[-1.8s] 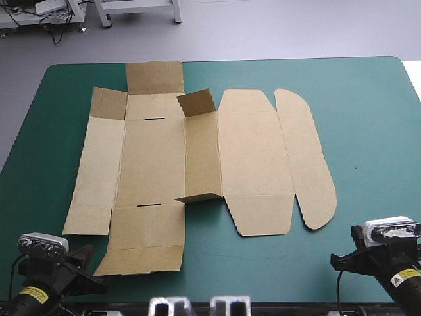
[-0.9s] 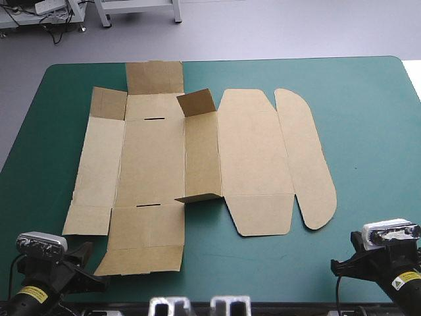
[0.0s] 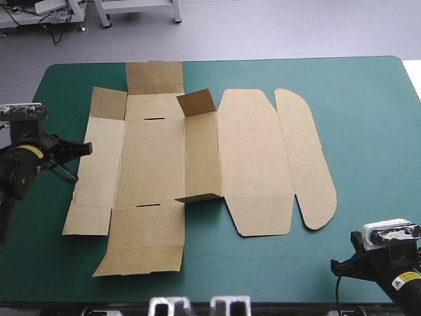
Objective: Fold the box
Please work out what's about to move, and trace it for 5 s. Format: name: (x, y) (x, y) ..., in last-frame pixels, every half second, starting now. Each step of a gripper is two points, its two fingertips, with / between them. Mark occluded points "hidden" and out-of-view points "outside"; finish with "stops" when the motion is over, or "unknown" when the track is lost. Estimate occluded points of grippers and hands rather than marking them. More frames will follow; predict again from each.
brown cardboard box: (199, 165) (199, 165) (199, 165) (199, 165) (202, 165) (206, 161) (209, 158) (217, 173) (232, 193) (244, 191) (237, 186)
left gripper: (60, 142)/(66, 144) (53, 150)/(56, 154) (59, 166)/(60, 171) (79, 169)/(65, 178) (106, 171)/(84, 178) (119, 165)/(105, 169) (116, 140)/(114, 142) (132, 122)/(130, 123) (166, 121)/(164, 119) (182, 109)/(181, 106) (184, 103)/(183, 101)
right gripper: (353, 234)/(358, 234) (353, 234)/(358, 234) (353, 234)/(358, 234) (353, 234)/(358, 234) (353, 234)/(358, 234) (353, 235)/(358, 234) (353, 235)/(359, 234) (354, 235)/(359, 235) (357, 231)/(362, 230) (360, 227)/(365, 226) (361, 227)/(366, 226)

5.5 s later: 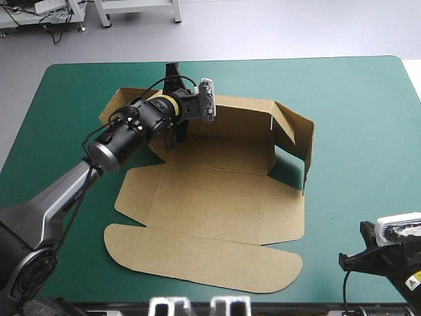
brown cardboard box: (212, 188) (209, 183) (208, 184) (204, 184) (201, 184) (198, 183) (197, 183) (196, 183) (195, 183) (197, 182) (198, 180)
left gripper: (186, 109)/(185, 106) (189, 100)/(188, 97) (189, 102)/(188, 98) (188, 101)/(188, 97) (188, 100)/(187, 96) (188, 100)/(187, 96) (188, 99)/(187, 95) (188, 99)/(187, 95) (188, 98)/(187, 94) (187, 97)/(186, 93) (185, 96)/(184, 92)
right gripper: (362, 224)/(367, 223) (365, 152)/(370, 151) (329, 86)/(333, 85) (311, 107)/(314, 106) (292, 128)/(294, 126) (280, 140)/(282, 139) (272, 149)/(273, 147) (258, 155)/(259, 152) (252, 147)/(253, 144) (253, 138)/(255, 135) (257, 131)/(259, 129)

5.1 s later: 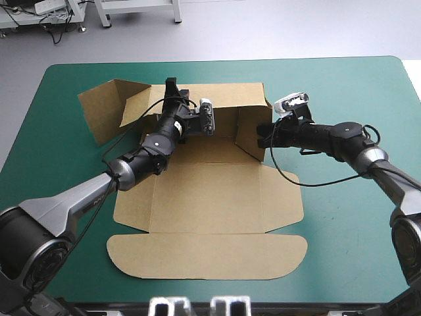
brown cardboard box: (199, 180) (198, 179) (198, 179) (199, 181) (205, 185) (206, 188) (217, 211) (225, 214) (233, 216) (237, 206) (239, 202)
left gripper: (185, 96)/(184, 92) (185, 94)/(184, 90) (183, 97)/(182, 88) (183, 111)/(182, 90) (189, 116)/(187, 91) (202, 126)/(206, 97) (106, 104)/(139, 112) (29, 113)/(58, 119) (50, 140)/(70, 146) (57, 144)/(69, 147) (63, 147)/(69, 149)
right gripper: (257, 130)/(260, 128) (257, 130)/(260, 128) (257, 130)/(260, 128) (258, 130)/(261, 128) (259, 131)/(261, 128) (259, 131)/(261, 129) (260, 145)/(263, 143) (285, 156)/(290, 154) (289, 159)/(294, 158) (284, 148)/(293, 146) (281, 126)/(294, 125)

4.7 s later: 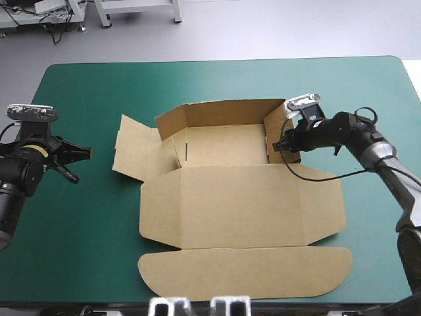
brown cardboard box: (238, 202) (239, 202) (239, 202) (239, 202) (243, 208) (243, 191) (241, 172) (241, 160) (245, 147) (246, 149) (250, 153)
left gripper: (60, 146)/(68, 148) (65, 149)/(70, 150) (76, 157)/(78, 160) (85, 163)/(87, 166) (73, 154)/(75, 158) (67, 134)/(69, 138) (77, 122)/(78, 127) (91, 117)/(92, 122) (124, 105)/(125, 110) (130, 104)/(131, 110) (145, 108)/(146, 115)
right gripper: (282, 144)/(292, 142) (281, 115)/(296, 115) (291, 115)/(305, 116) (281, 132)/(291, 131) (278, 138)/(284, 137) (296, 116)/(300, 115) (312, 97)/(317, 96) (323, 85)/(328, 84) (328, 74)/(333, 73) stops

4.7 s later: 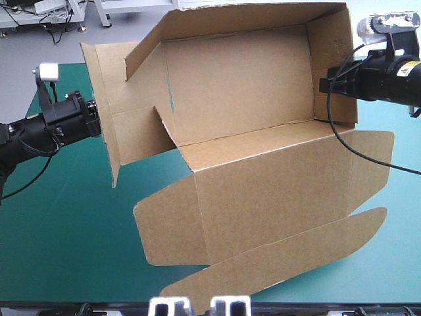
brown cardboard box: (247, 150) (251, 154) (253, 157) (253, 153) (258, 147) (264, 146) (269, 152) (270, 153) (266, 147) (262, 145) (257, 146)
left gripper: (134, 103)/(136, 109) (150, 111)/(152, 118) (153, 111)/(155, 118) (153, 105)/(154, 111) (157, 103)/(159, 110) (133, 80)/(135, 87) (98, 59)/(102, 64) (109, 73)/(111, 79) (129, 90)/(131, 96) (138, 92)/(140, 98) (146, 95)/(148, 101)
right gripper: (328, 73)/(332, 72) (329, 76)/(333, 75) (327, 79)/(331, 78) (326, 77)/(330, 76) (327, 72)/(332, 71) (336, 72)/(341, 70) (355, 79)/(360, 78) (357, 80)/(361, 79) (342, 73)/(346, 72) (332, 70)/(337, 69) (323, 69)/(327, 68)

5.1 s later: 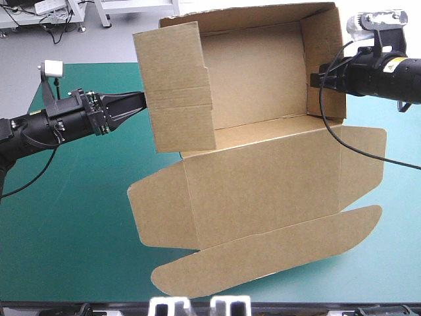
brown cardboard box: (256, 147) (254, 147) (245, 153) (231, 156) (218, 166) (204, 193) (201, 208) (211, 206) (217, 203) stops
left gripper: (148, 95)/(150, 102) (159, 102)/(161, 109) (162, 110)/(163, 117) (152, 109)/(153, 115) (141, 115)/(141, 121) (141, 133)/(138, 136) (145, 147)/(140, 148) (157, 154)/(148, 154) (164, 153)/(150, 153) (156, 124)/(137, 125) (116, 94)/(87, 92)
right gripper: (320, 69)/(324, 68) (317, 71)/(321, 69) (299, 77)/(304, 75) (280, 84)/(285, 82) (266, 99)/(271, 98) (253, 128)/(258, 127) (246, 142)/(252, 142) (249, 137)/(256, 136) (250, 133)/(262, 131) (253, 124)/(270, 121) (251, 123)/(269, 118)

